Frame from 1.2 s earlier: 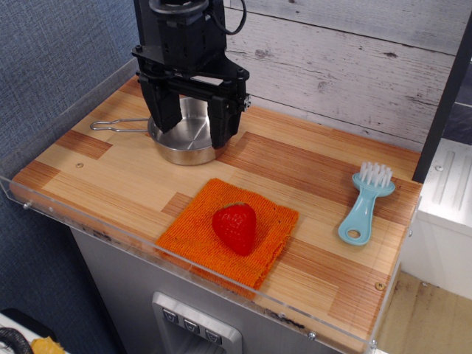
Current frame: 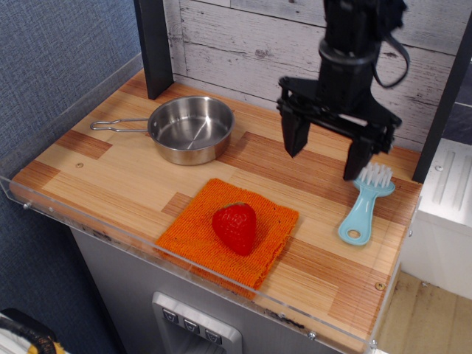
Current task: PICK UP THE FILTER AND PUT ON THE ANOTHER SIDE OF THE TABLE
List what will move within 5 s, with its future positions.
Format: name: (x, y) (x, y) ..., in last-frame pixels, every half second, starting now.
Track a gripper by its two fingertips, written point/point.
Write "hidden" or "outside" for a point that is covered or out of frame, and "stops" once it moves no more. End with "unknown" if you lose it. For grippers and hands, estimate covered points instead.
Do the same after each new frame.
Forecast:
light blue brush: (367, 202) (367, 202) (367, 202) (367, 202) (361, 203) (346, 169) (264, 130) (130, 129) (74, 137) (99, 145) (124, 153)
black robot gripper: (293, 156)/(350, 179) (304, 184)/(361, 207) (311, 201)/(367, 222) (327, 212)/(383, 229) (336, 216)/(374, 227) (326, 183)/(355, 194) (243, 143)/(273, 154) (108, 141)/(134, 151) (52, 150)/(74, 159) (77, 157)/(100, 166) (103, 164)/(125, 173)

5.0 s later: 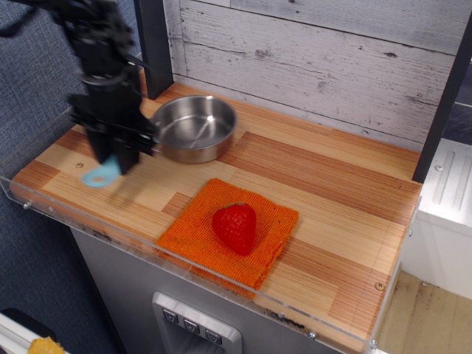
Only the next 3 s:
light blue brush: (124, 153) (124, 162) (123, 172) (123, 179) stops
black robot gripper: (103, 164)/(125, 173) (102, 169)/(130, 181) (101, 174)/(134, 189) (102, 170)/(140, 187) (110, 138)/(154, 158) (117, 125)/(167, 144) (117, 131)/(168, 146)

